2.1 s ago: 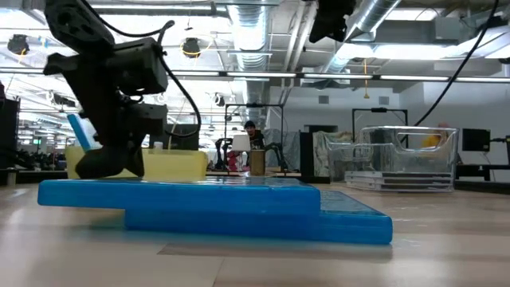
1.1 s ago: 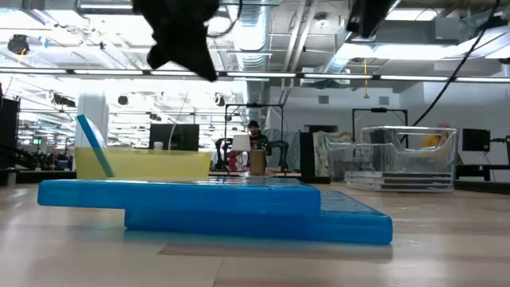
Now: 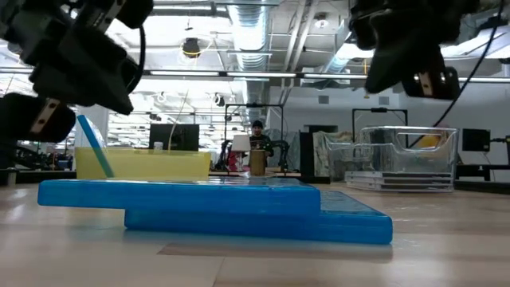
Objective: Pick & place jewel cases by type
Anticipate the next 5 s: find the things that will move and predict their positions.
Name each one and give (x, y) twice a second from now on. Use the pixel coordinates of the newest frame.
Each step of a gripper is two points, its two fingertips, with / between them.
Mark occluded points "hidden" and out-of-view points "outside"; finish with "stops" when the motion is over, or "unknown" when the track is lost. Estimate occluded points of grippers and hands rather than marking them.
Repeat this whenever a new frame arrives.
blue plastic disc case: (182, 195) (182, 195) (182, 195) (184, 195) (135, 180) (127, 120) (120, 61) (163, 2) hidden (214, 1) (215, 3)
robot's left gripper: (126, 110)/(126, 110) (109, 129)/(116, 119) (100, 183)/(130, 148) (122, 203)/(154, 162) (124, 204)/(156, 164) (155, 174)/(172, 148) (170, 103)/(174, 92) (180, 14)/(179, 2) outside outside outside
robot's right gripper: (370, 93)/(370, 93) (328, 143)/(328, 143) (327, 162)/(327, 162) (331, 194)/(331, 194) (258, 175)/(258, 175) (230, 170)/(230, 170) (252, 120)/(252, 120) (338, 67)/(338, 67) (384, 49)/(384, 49) (410, 62)/(410, 62) (404, 67)/(404, 67)

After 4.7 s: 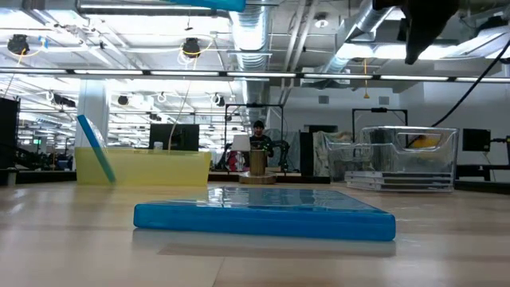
blue plastic disc case: (209, 2) (219, 4) (213, 9) (199, 30) (170, 57) (136, 58) (127, 79) (119, 98) (118, 108) (114, 120) (115, 121)
robot's left gripper: outside outside (215, 11)/(218, 4) (201, 42)/(204, 37) (171, 69)/(175, 65) (133, 72)/(139, 70) (129, 100)/(135, 99) (106, 101)/(113, 102) (110, 113)/(116, 114) (108, 126)/(115, 126) (96, 123)/(115, 124)
robot's right gripper: (409, 64)/(409, 64) (398, 72)/(398, 72) (389, 81)/(389, 81) (384, 81)/(384, 81) (381, 80)/(381, 80) (376, 79)/(376, 79) (372, 78)/(372, 78) (369, 77)/(369, 77) (356, 72)/(356, 72) stops

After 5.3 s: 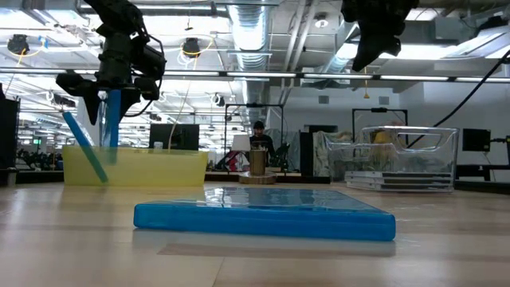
blue plastic disc case: (112, 126) (113, 127) (113, 125) (109, 128) (106, 131) (103, 133) (101, 134) (118, 147) (146, 172) (151, 182) (151, 182)
robot's left gripper: (92, 122)/(113, 123) (95, 121)/(116, 121) (93, 117)/(115, 115) (85, 119)/(107, 120) (87, 119)/(106, 119) (84, 121)/(100, 121) (80, 119)/(102, 120) (78, 120)/(101, 124) (81, 120)/(103, 125) (127, 130)/(155, 125) (127, 130)/(154, 127)
robot's right gripper: (354, 71)/(354, 71) (353, 70)/(353, 70) (348, 67)/(348, 67) (348, 67)/(348, 67) (341, 63)/(341, 63) (341, 66)/(341, 66) (341, 68)/(341, 68) (341, 70)/(341, 70) (341, 71)/(341, 71) (341, 71)/(341, 71) (334, 86)/(334, 86)

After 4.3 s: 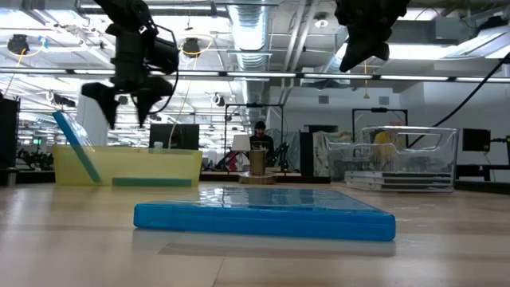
blue plastic disc case: (151, 182) (151, 182) (151, 182) (151, 182) (151, 182) (151, 182) (147, 182) (143, 181) (140, 181) (141, 181) (146, 181)
blue plastic disc case: (78, 147) (78, 147) (78, 147) (78, 147) (78, 147) (78, 145) (88, 135) (119, 121) (147, 127) (160, 138) (168, 141)
robot's left gripper: (111, 128)/(137, 127) (126, 130)/(154, 127) (124, 125)/(152, 123) (68, 93)/(99, 98) (34, 113)/(73, 122) (49, 143)/(83, 146) (76, 132)/(85, 132) (118, 106)/(119, 105) (145, 120)/(146, 119) (167, 133)/(169, 132) (167, 134)/(169, 132)
robot's right gripper: (341, 71)/(341, 71) (338, 73)/(338, 73) (327, 105)/(327, 105) (324, 104)/(324, 104) (321, 101)/(321, 101) (320, 101)/(320, 101) (316, 99)/(316, 99) (316, 99)/(316, 99) (310, 96)/(310, 96) stops

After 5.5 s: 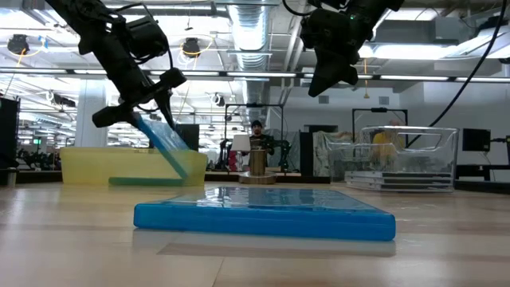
blue plastic disc case: (163, 147) (160, 152) (157, 158) (153, 165) (150, 172) stops
robot's left gripper: (159, 139)/(174, 129) (147, 144)/(171, 131) (140, 145)/(164, 137) (136, 143)/(159, 138) (191, 98)/(208, 84) (200, 84)/(219, 56) (144, 143)/(165, 119) (154, 163)/(172, 127) (165, 159)/(191, 121) (180, 149)/(207, 107) (178, 149)/(207, 107)
robot's right gripper: (310, 96)/(310, 96) (311, 96)/(311, 96) (318, 100)/(318, 100) (329, 105)/(329, 105) (353, 94)/(353, 94) (376, 72)/(376, 72) (397, 70)/(397, 70) (508, 98)/(508, 98) outside outside outside

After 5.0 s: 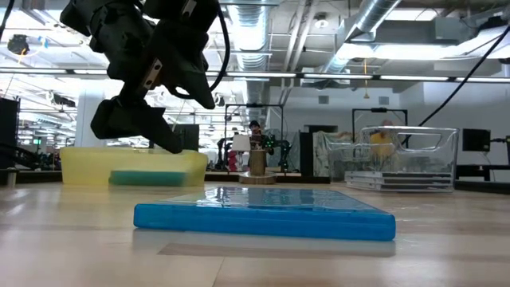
blue plastic disc case: (265, 212) (265, 212) (265, 212) (265, 212) (265, 212) (244, 212) (226, 211) (211, 210) (198, 209) (193, 206) (194, 201)
robot's left gripper: (178, 149)/(207, 107) (145, 148)/(180, 100) (87, 143)/(126, 81) (78, 171)/(131, 118) (109, 210)/(161, 170) (152, 203)/(194, 171) (164, 201)/(203, 172) (166, 200)/(204, 170) (163, 201)/(200, 172) (164, 203)/(198, 174) (187, 167)/(219, 139)
robot's right gripper: outside outside (455, 42)/(455, 42) (436, 127)/(436, 127) (401, 179)/(401, 179) (374, 230)/(374, 230) (332, 224)/(332, 224) (322, 221)/(322, 221) (301, 213)/(301, 213) (290, 208)/(290, 208) (290, 208)/(290, 208)

